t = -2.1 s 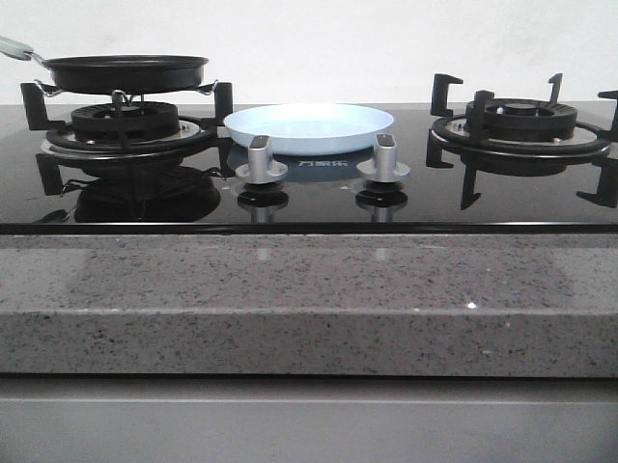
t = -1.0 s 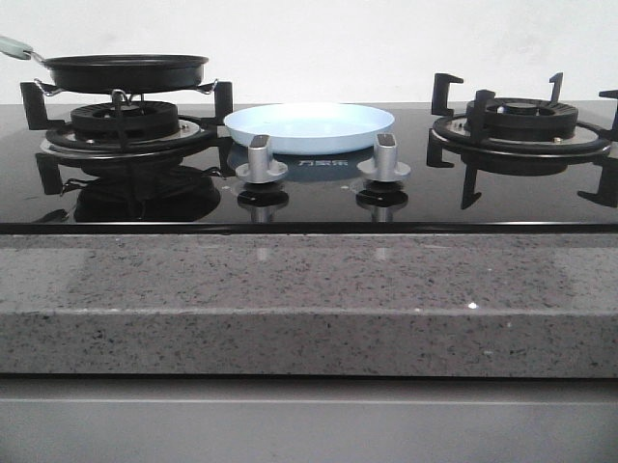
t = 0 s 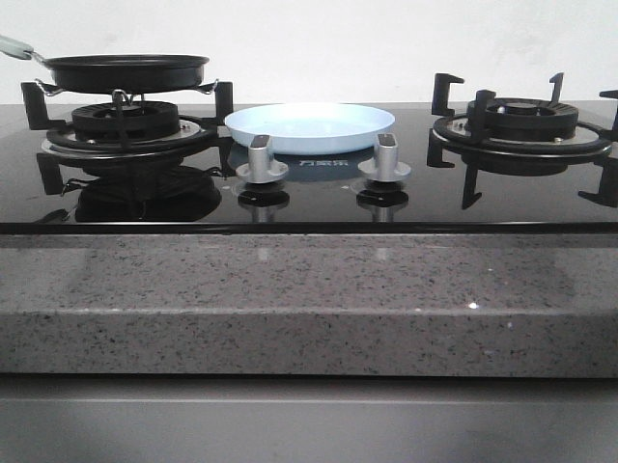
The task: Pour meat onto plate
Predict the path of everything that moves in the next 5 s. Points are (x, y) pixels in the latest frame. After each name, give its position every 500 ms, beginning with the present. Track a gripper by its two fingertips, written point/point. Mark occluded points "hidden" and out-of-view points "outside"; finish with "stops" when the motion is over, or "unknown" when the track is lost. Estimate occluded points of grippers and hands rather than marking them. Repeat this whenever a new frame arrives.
light blue plate: (309, 128) (309, 128) (309, 128) (309, 128) (309, 128) (309, 128) (310, 133) (313, 111) (316, 102) (321, 114) (318, 139)
robot's right gripper: outside outside outside outside/(533, 1) (380, 62)/(429, 69) (361, 97)/(398, 101) (367, 122)/(386, 124) (373, 109)/(375, 110) outside (408, 67)/(411, 67) (399, 105)/(402, 106)

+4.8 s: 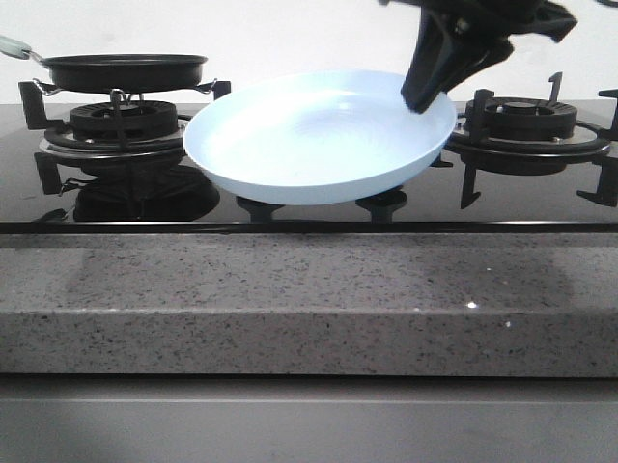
black frying pan: (120, 72) (120, 72) (120, 72) (120, 72) (120, 72) (120, 72) (120, 72) (121, 69) (112, 33) (152, 7) (226, 1)
brown meat pieces: hidden hidden hidden hidden hidden hidden hidden hidden (116, 16) hidden (240, 7)
robot's right gripper: (405, 90)/(407, 90) (399, 105)/(402, 106) stops

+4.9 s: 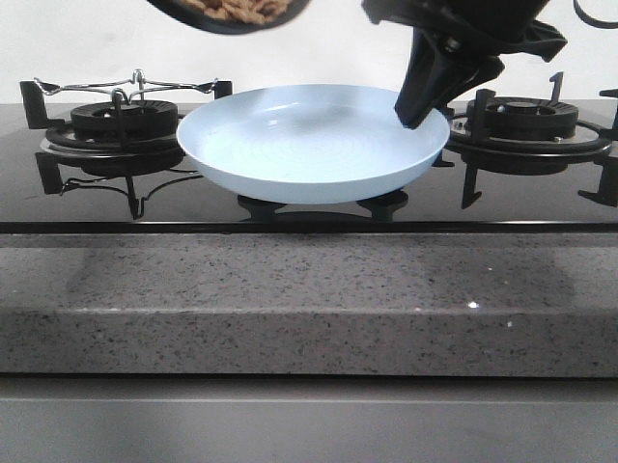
black frying pan: (220, 0) (255, 4) (258, 0) (214, 15) (170, 31) (126, 46) (125, 67) (120, 71) stops
brown meat pieces: (236, 3) (261, 25) (319, 150) (318, 150) (317, 150) (317, 150) (317, 150) (317, 150) (317, 151) (317, 151) (320, 142)

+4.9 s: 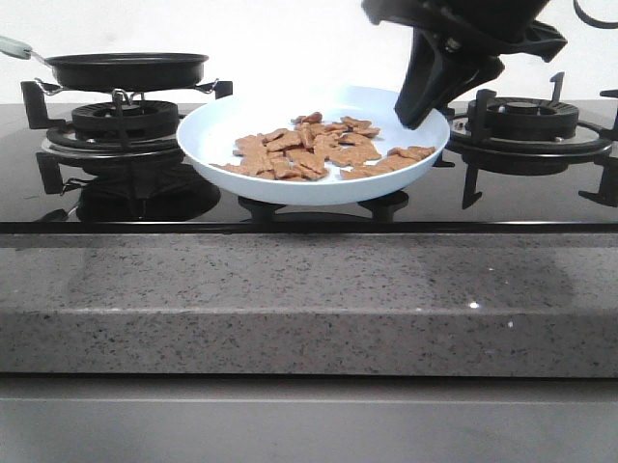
light blue plate: (314, 146) (331, 103) (347, 60) (324, 114) (320, 133) stops
brown meat pieces: (317, 151) (332, 107) (347, 63) (326, 118) (320, 134) stops
robot's right gripper: (399, 106)/(402, 107) (399, 107)/(402, 107) (436, 20)/(439, 21) (389, 91)/(391, 92) (374, 101)/(404, 109) outside outside outside outside stops

